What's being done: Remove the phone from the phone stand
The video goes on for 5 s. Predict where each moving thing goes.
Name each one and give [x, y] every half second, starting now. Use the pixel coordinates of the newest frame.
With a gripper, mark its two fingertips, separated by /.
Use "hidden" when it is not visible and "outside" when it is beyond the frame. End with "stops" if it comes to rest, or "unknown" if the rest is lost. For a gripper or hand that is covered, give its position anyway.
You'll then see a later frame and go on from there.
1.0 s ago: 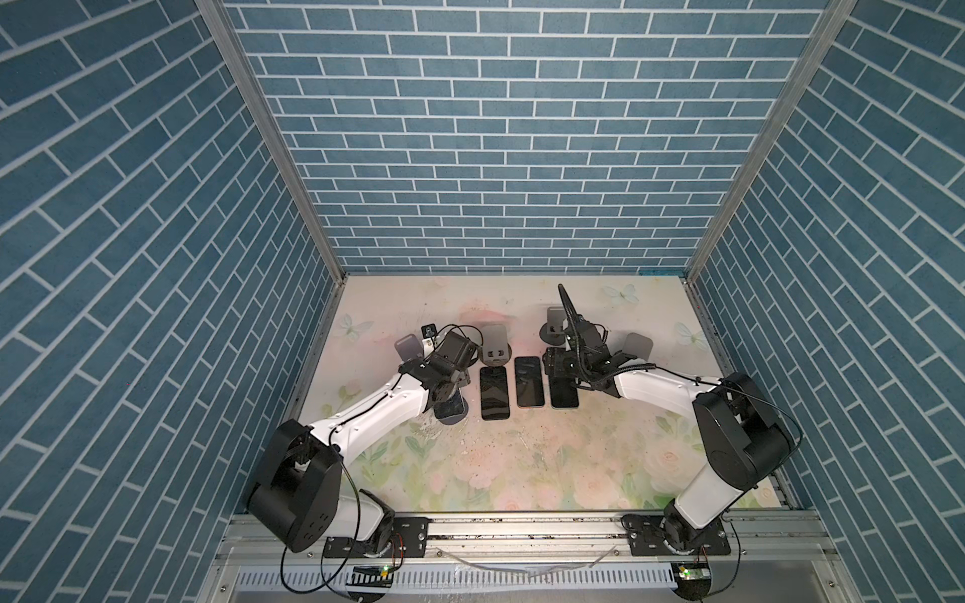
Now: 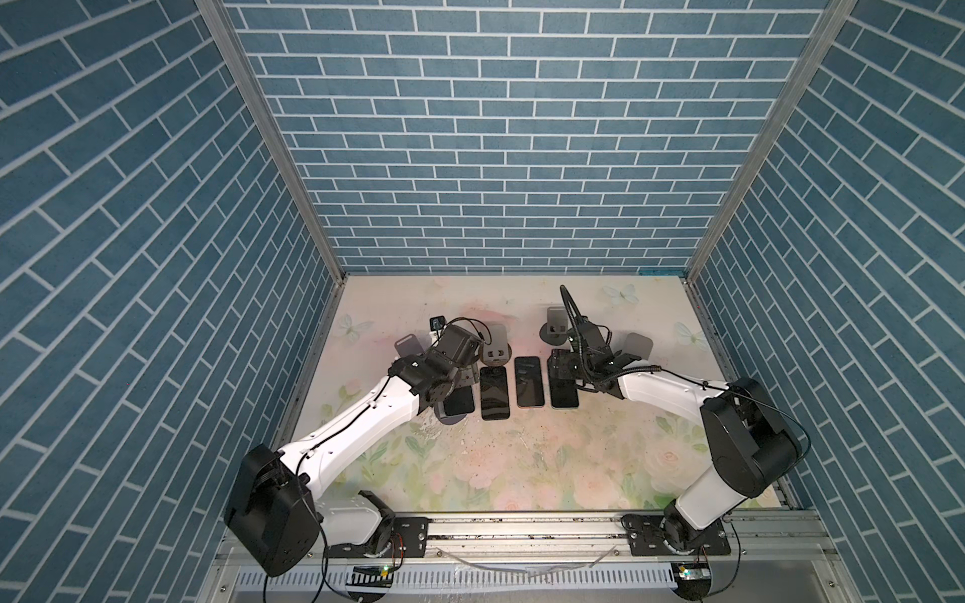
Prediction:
black smartphone: [457, 395] [486, 409] [515, 424] [532, 436] [533, 445] [533, 453] stops
robot's left gripper: [439, 370]/[469, 364] [478, 377]/[508, 375] [512, 396]/[542, 396] [521, 421]/[550, 418] [516, 441]/[545, 438] [518, 445]/[547, 443] [519, 444]/[548, 442] [518, 444]/[550, 441] [518, 444]/[553, 440] [517, 410]/[558, 411] [452, 353]/[495, 357]
robot's right gripper: [551, 360]/[577, 362] [576, 354]/[603, 357] [587, 350]/[615, 355] [594, 345]/[622, 351] [599, 344]/[627, 351] [601, 345]/[630, 352] [602, 345]/[630, 352] [602, 346]/[630, 353] [601, 346]/[629, 353] [601, 346]/[629, 354] [625, 342]/[657, 350]

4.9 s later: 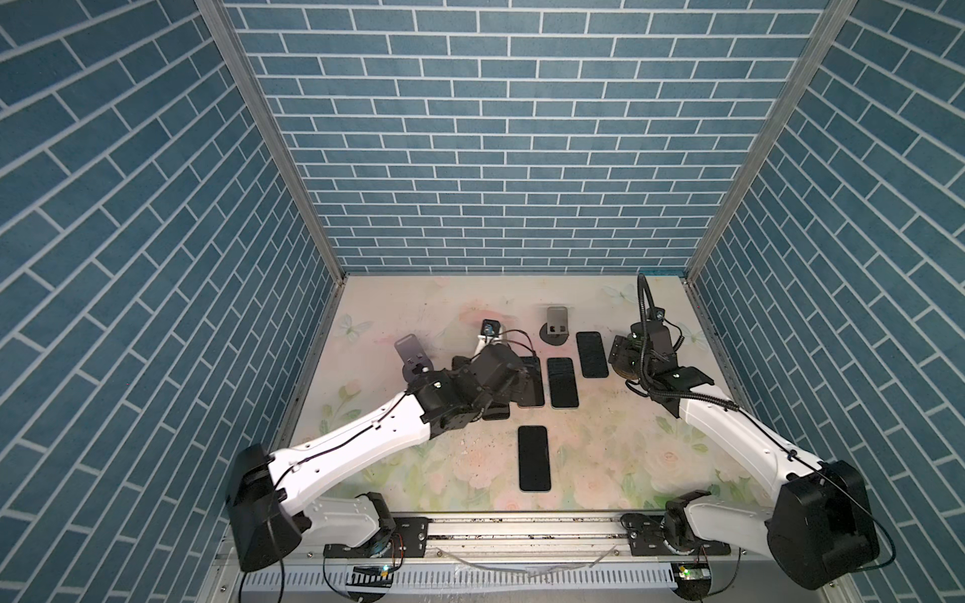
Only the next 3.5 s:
robot's left gripper: [474, 363]/[517, 370] [379, 343]/[426, 338] [353, 366]/[396, 359] [368, 364]/[408, 362] [370, 354]/[408, 351] stops
robot's right gripper: [617, 343]/[647, 351] [662, 340]/[696, 352] [663, 359]/[703, 372] [658, 353]/[696, 364] [656, 358]/[694, 369] [651, 356]/[688, 365] [645, 357]/[681, 363] unknown

